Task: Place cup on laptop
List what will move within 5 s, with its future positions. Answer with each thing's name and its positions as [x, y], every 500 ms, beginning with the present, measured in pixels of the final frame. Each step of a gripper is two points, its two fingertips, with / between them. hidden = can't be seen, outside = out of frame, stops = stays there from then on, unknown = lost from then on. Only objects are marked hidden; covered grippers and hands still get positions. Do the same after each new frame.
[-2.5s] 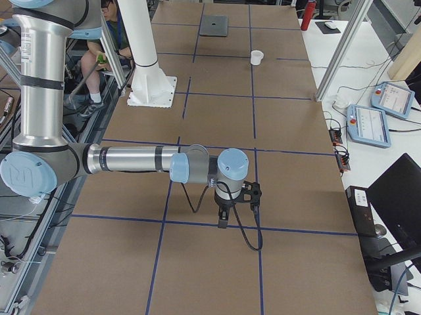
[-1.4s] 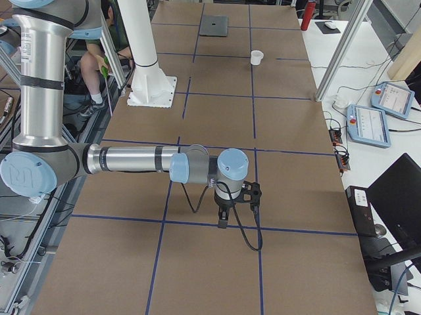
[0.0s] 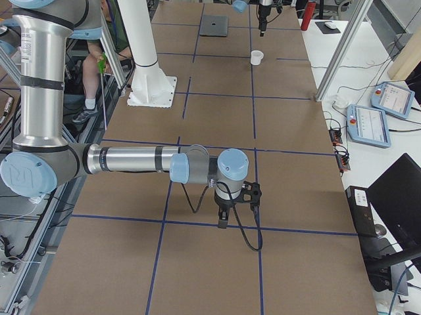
white cup: [257, 58] [257, 58] [257, 58] [257, 58] [257, 58] [257, 56] [257, 54] [257, 53] [256, 35] [249, 24] [237, 21]
robot's left gripper: [259, 32]/[260, 38] [265, 43]/[267, 49] [263, 50]/[265, 57] [260, 53]/[262, 60] [260, 54]/[261, 61] [259, 57]/[260, 63] [258, 59]/[259, 63] [261, 57]/[262, 58] [264, 41]/[264, 43] [254, 21]/[255, 22] [236, 17]/[236, 18]

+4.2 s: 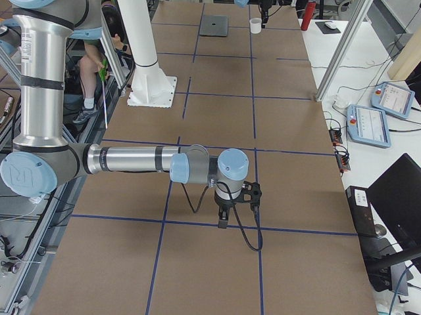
white cup: [256, 26] [243, 23] [231, 20] [218, 17] [215, 17] stops
robot's left gripper: [262, 30]/[262, 31] [245, 18]/[245, 19] [229, 17]/[229, 18] [222, 19]/[222, 21] [219, 21]/[220, 22] [219, 21]/[219, 22] [220, 18]/[220, 23] [223, 19]/[223, 24] [231, 15]/[230, 20] [235, 4]/[234, 10] outside

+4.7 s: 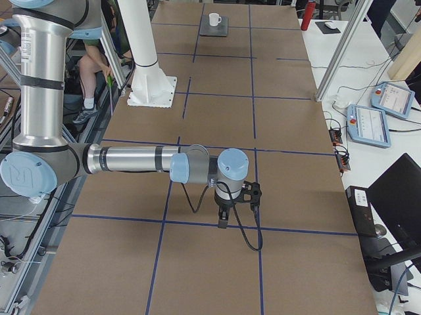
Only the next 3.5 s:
robot's left gripper: outside/[236, 5] outside outside outside outside stops

